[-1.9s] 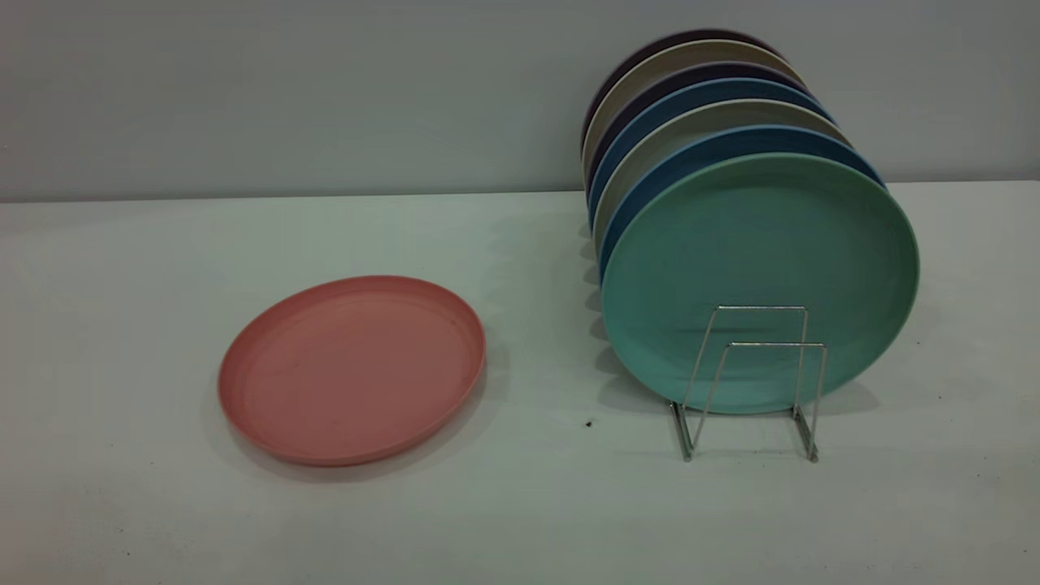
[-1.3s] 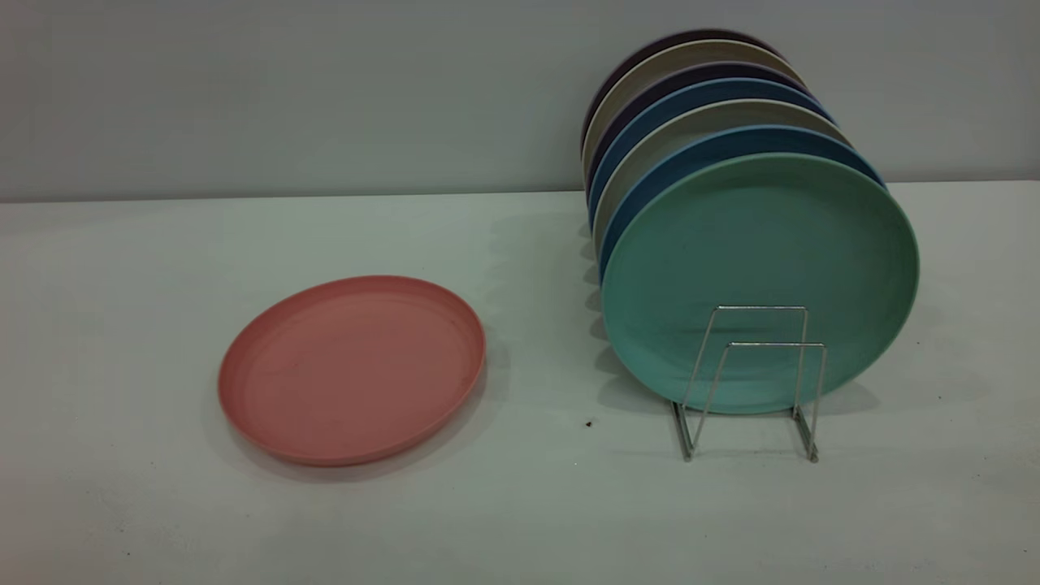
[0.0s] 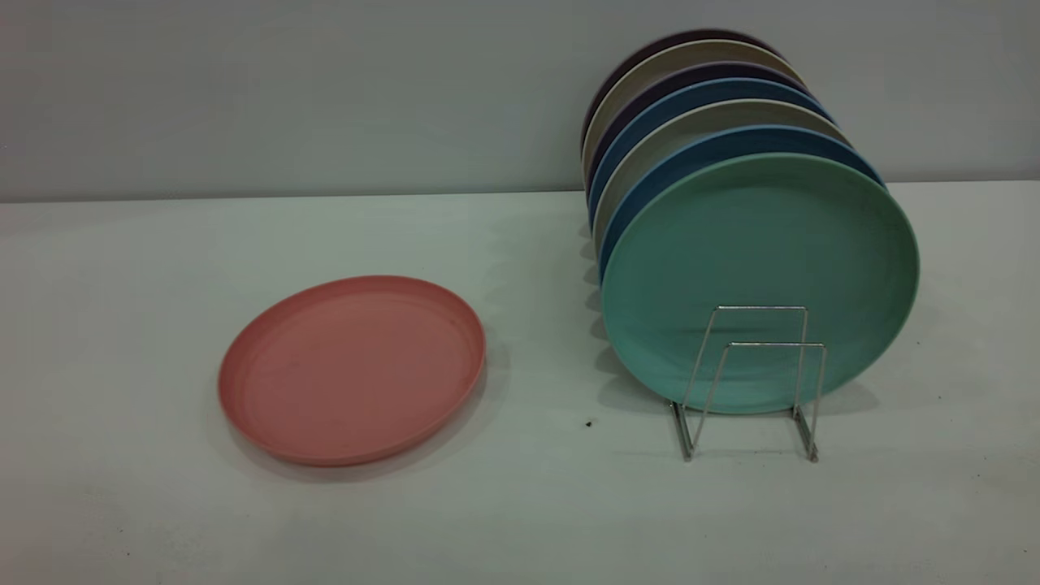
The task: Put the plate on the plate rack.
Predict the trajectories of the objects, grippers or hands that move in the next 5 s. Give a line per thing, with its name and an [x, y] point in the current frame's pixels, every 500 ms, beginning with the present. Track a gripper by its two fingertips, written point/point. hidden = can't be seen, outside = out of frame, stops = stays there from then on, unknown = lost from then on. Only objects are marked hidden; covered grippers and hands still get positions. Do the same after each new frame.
robot's left gripper: outside outside outside outside [49, 69]/[75, 33] [74, 253]/[93, 220] [132, 360]/[159, 333] [163, 365]/[201, 330] [187, 373]/[221, 342] [206, 383]/[242, 355] [223, 392]/[249, 371]

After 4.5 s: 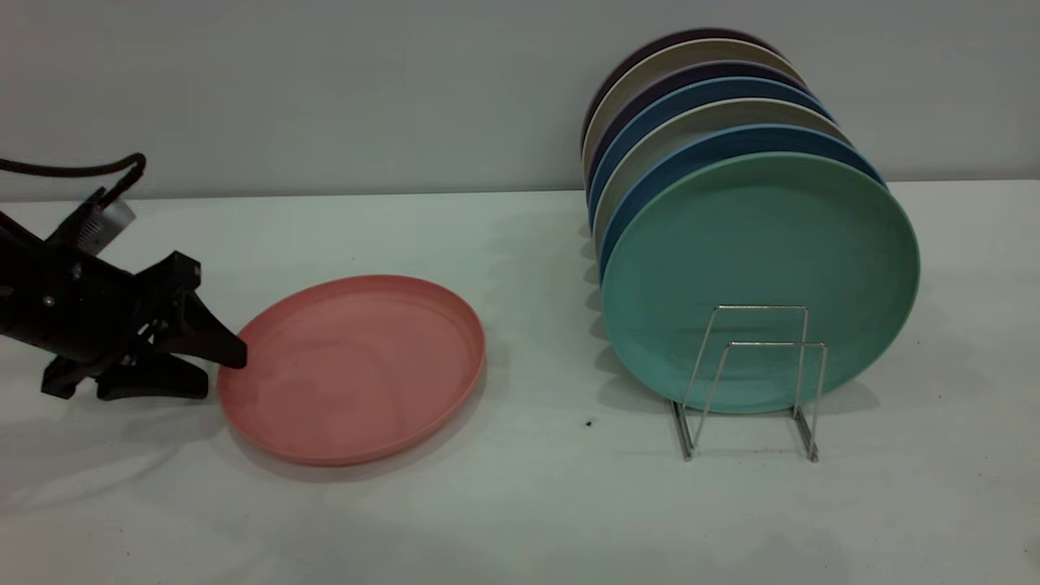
pink plate: [353, 370] [353, 370] [362, 369] [371, 340] [380, 311] [386, 274] [449, 270] [527, 283] [574, 286] [623, 290] [642, 289]
robot's left gripper: [206, 382]/[242, 354] [222, 393]/[249, 371] [241, 383]/[256, 372] [251, 377]/[254, 374] [269, 342]/[270, 341] [254, 297]/[255, 296] [327, 266]/[328, 265] [392, 269]/[393, 268] [441, 261]/[443, 260] [478, 261]/[479, 261] [486, 263]/[487, 262]
robot's right gripper: outside outside outside outside outside outside [1027, 144]/outside [933, 182]/[967, 198] [882, 205]/[914, 227] [846, 216]/[873, 240] [826, 234]/[851, 259]

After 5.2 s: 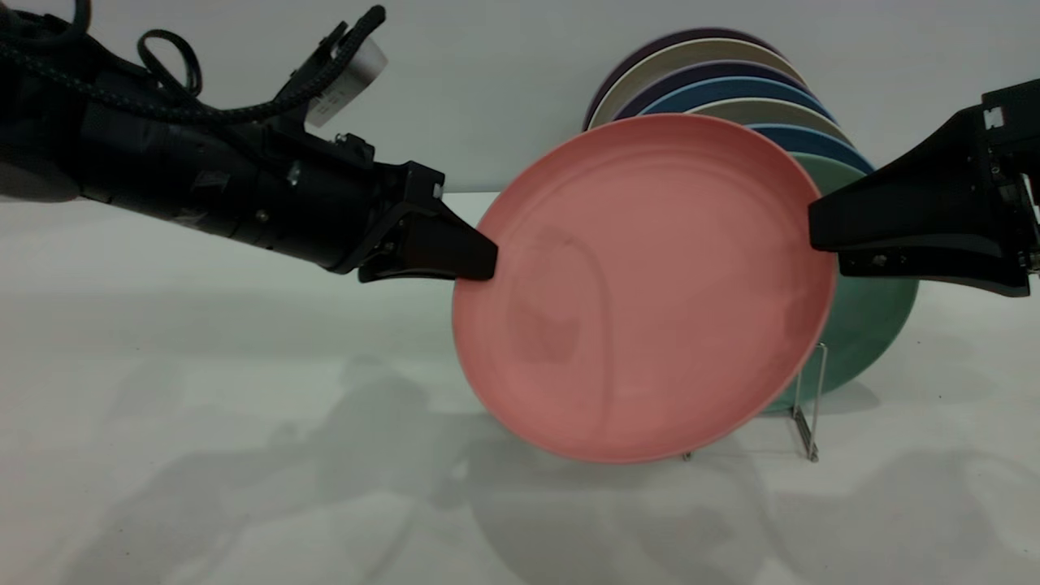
pink plate: [644, 288] [694, 271] [707, 273] [709, 269] [714, 279] [742, 302] [791, 281] [843, 254] [890, 224] [885, 161] [881, 98]
robot's left gripper: [488, 262]/[490, 262] [533, 245]/[535, 244] [540, 246]/[542, 246] [545, 242]/[552, 240] [552, 232]/[586, 215] [522, 130]/[555, 106] [484, 87]/[516, 59] [477, 84]/[508, 54] [470, 98]/[502, 71] stops
robot's right gripper: [820, 227]/[843, 254] [809, 241]/[830, 267] [814, 260]/[825, 272] [819, 263]/[829, 272] [832, 278]/[836, 281] [855, 296]/[860, 298] [922, 222]/[928, 221] [965, 173]/[971, 168] [998, 129]/[1002, 121] [1027, 72]/[1030, 62] outside

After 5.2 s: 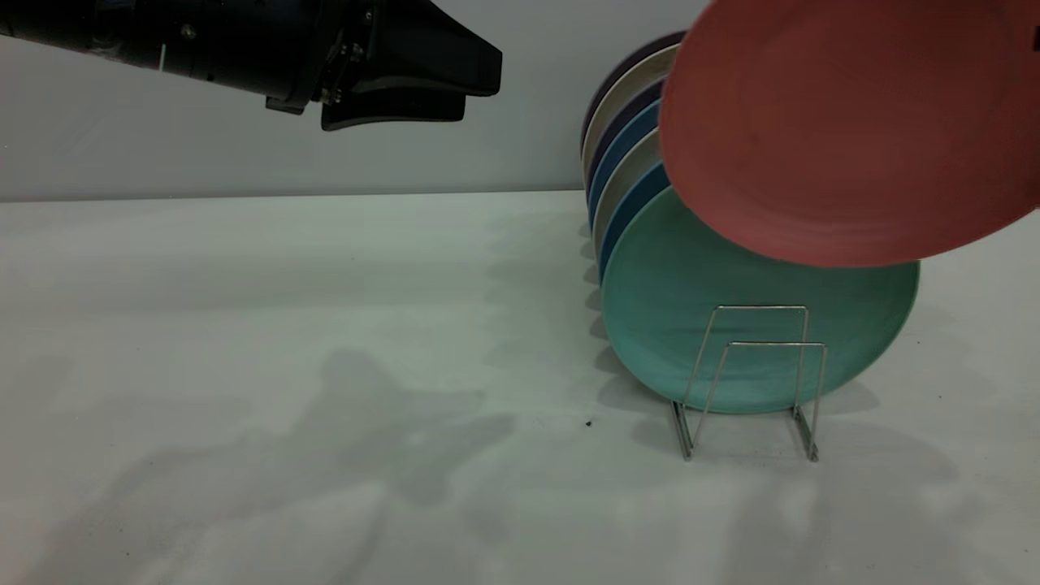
pink plate: [879, 78] [828, 125] [811, 158] [805, 171] [792, 191] [771, 240] [766, 278] [765, 295] [763, 313] [775, 318] [775, 318]
robot's left gripper: [466, 99]/[499, 73] [466, 99]/[499, 73] [466, 100]/[499, 74] [466, 100]/[499, 74] [466, 100]/[499, 74] [466, 100]/[499, 74] [466, 100]/[498, 74] [466, 100]/[498, 74] [466, 100]/[498, 74] [466, 97]/[498, 71] outside
robot's right gripper: outside [863, 29]/[864, 17] [843, 53]/[843, 42] [847, 45]/[848, 34] [824, 88]/[824, 77] [791, 157]/[791, 147] [789, 175]/[789, 166] [786, 198]/[786, 188] [791, 211]/[790, 176] [836, 183]/[835, 138] outside

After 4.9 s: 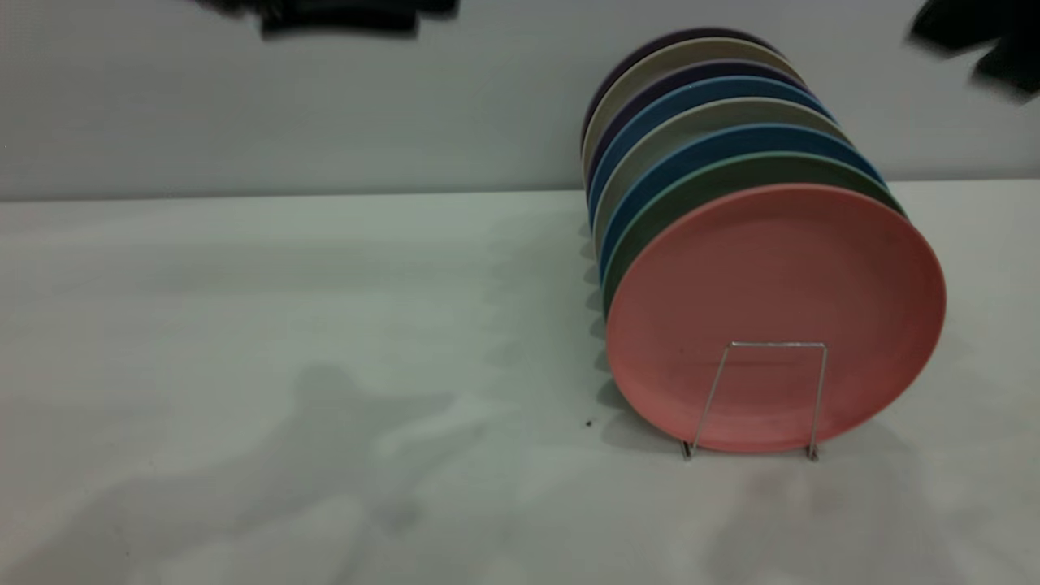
robot's left gripper: [418, 1]/outside outside outside outside outside outside outside outside outside outside outside
robot's right gripper: [941, 28]/outside outside outside outside outside outside outside outside outside outside outside

